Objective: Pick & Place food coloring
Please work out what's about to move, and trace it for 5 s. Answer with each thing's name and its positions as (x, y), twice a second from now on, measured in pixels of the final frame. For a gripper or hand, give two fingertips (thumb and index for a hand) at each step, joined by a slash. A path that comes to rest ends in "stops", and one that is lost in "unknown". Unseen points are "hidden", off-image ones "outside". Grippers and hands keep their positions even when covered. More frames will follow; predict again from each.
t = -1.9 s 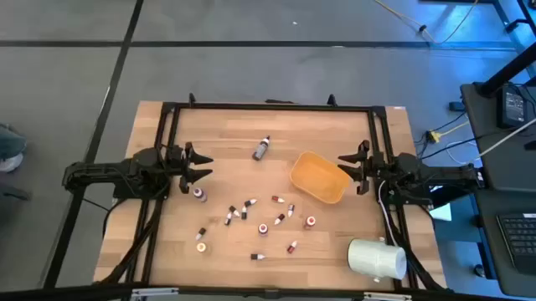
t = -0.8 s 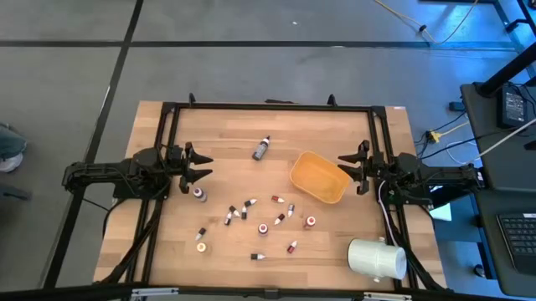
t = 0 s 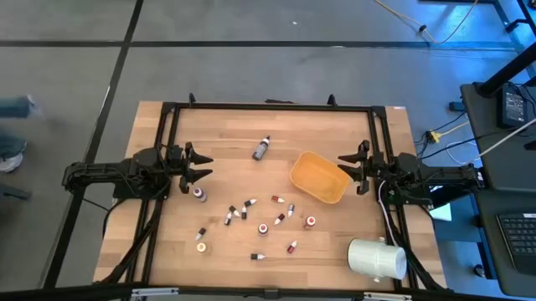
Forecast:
robot's right gripper: (338, 165)/(338, 158) (338, 165)/(338, 158) (338, 165)/(338, 158) (338, 165)/(338, 158) (338, 164)/(338, 158) (340, 162)/(341, 155) (342, 161)/(342, 153) (344, 168)/(344, 150) (337, 173)/(334, 154) (311, 218)/(304, 202) (310, 230)/(306, 214)

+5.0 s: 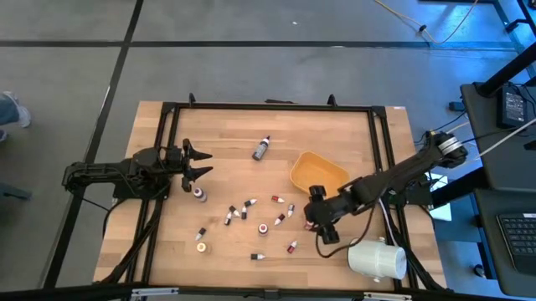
large red food coloring bottle: (310, 223) (308, 224) (315, 211) (332, 187) hidden hidden hidden hidden hidden hidden hidden
robot's right gripper: (310, 230)/(306, 214) (311, 226)/(309, 216) (313, 220)/(312, 213) (338, 184)/(340, 178) (340, 182)/(343, 177) (339, 183)/(344, 173) (326, 180)/(329, 168) (300, 201)/(298, 189) (295, 214)/(290, 206) (294, 216)/(289, 209) (293, 213)/(292, 210)

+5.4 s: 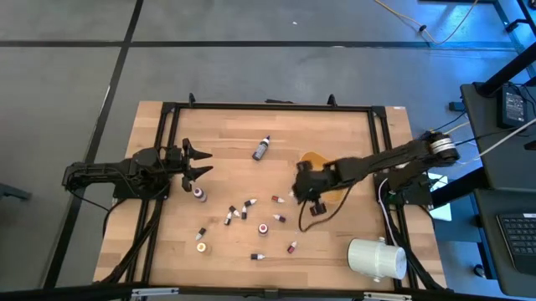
small labeled dropper bottle: (294, 191) hidden hidden hidden (310, 177) stops
robot's left gripper: (213, 156)/(213, 167) (213, 156)/(213, 167) (213, 156)/(213, 167) (213, 156)/(213, 167) (213, 156)/(213, 167) (213, 145)/(215, 154) (231, 129)/(236, 139) (244, 129)/(249, 138) (246, 132)/(253, 145) (253, 133)/(261, 145) (259, 137)/(268, 147)
robot's right gripper: (298, 194)/(297, 191) (310, 175)/(310, 171) (311, 177)/(312, 174) (311, 180)/(312, 174) (309, 172)/(311, 164) (313, 155)/(315, 147) (310, 142)/(313, 133) (309, 140)/(312, 131) (298, 152)/(300, 144) (294, 150)/(296, 142) (298, 153)/(300, 145)

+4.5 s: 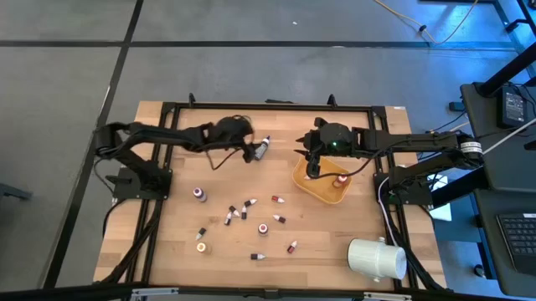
large purple food coloring bottle: (261, 149) (261, 149) (261, 149) (261, 152) (271, 152) (275, 167) (280, 183) (283, 185) (284, 186) (284, 186) hidden
robot's left gripper: (253, 133)/(261, 145) (259, 137)/(268, 147) (255, 143)/(264, 152) (255, 153)/(259, 158) (264, 153)/(267, 159) (269, 168)/(271, 175) (275, 182)/(276, 189) (280, 188)/(281, 196) (280, 188)/(281, 195) (280, 188)/(281, 195) (277, 183)/(278, 197)
robot's right gripper: (294, 150)/(296, 142) (298, 153)/(300, 145) (299, 155)/(301, 147) (299, 157)/(301, 149) (298, 165)/(298, 157) (297, 172)/(295, 163) (292, 190)/(287, 175) (291, 193)/(286, 178) (290, 190)/(287, 182) (290, 190)/(287, 183) (298, 191)/(296, 184)

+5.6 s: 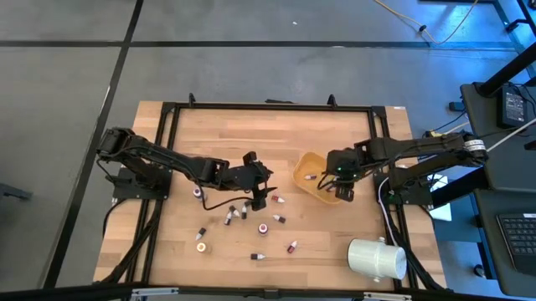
robot's left gripper: (273, 173)/(277, 187) (273, 173)/(276, 187) (273, 173)/(276, 187) (272, 174)/(274, 188) (264, 181)/(265, 195) (255, 185)/(256, 198) (249, 192)/(251, 205) stops
robot's right gripper: (337, 186)/(338, 180) (340, 188)/(341, 182) (339, 189)/(341, 183) (339, 189)/(341, 183) (339, 191)/(342, 182) (335, 189)/(337, 181) (314, 184)/(315, 175) (301, 182)/(302, 172) stops

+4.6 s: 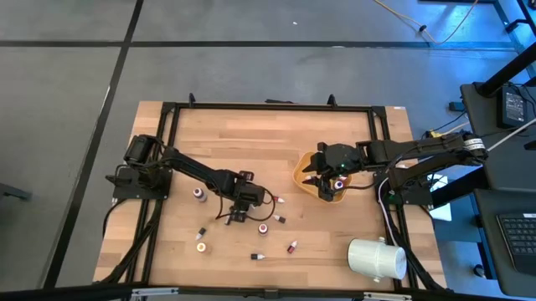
small black dropper bottle: hidden hidden hidden hidden hidden hidden hidden (280, 184) (302, 174) hidden (307, 180)
hand on the left: outside outside outside outside outside outside outside (107, 56)/(116, 57) (193, 67)/(198, 74) (168, 69)/(165, 75) (131, 35)/(126, 40)
hand on the right: outside outside outside outside outside outside outside outside (180, 13)/(187, 12) (245, 31)/(249, 33) (187, 81)/(192, 84)
robot's left gripper: (250, 197)/(249, 204) (250, 196)/(249, 203) (251, 195)/(249, 203) (252, 190)/(250, 202) (255, 193)/(249, 205) (253, 200)/(248, 208) (252, 200)/(250, 204) (279, 181)/(279, 186) (302, 172)/(301, 176) (309, 177)/(309, 181) (308, 178)/(308, 183)
robot's right gripper: (303, 182)/(303, 172) (303, 182)/(303, 172) (303, 182)/(303, 172) (303, 182)/(304, 172) (303, 182)/(304, 172) (303, 182)/(304, 172) (304, 182)/(304, 173) (313, 180)/(313, 170) (324, 171)/(325, 161) stops

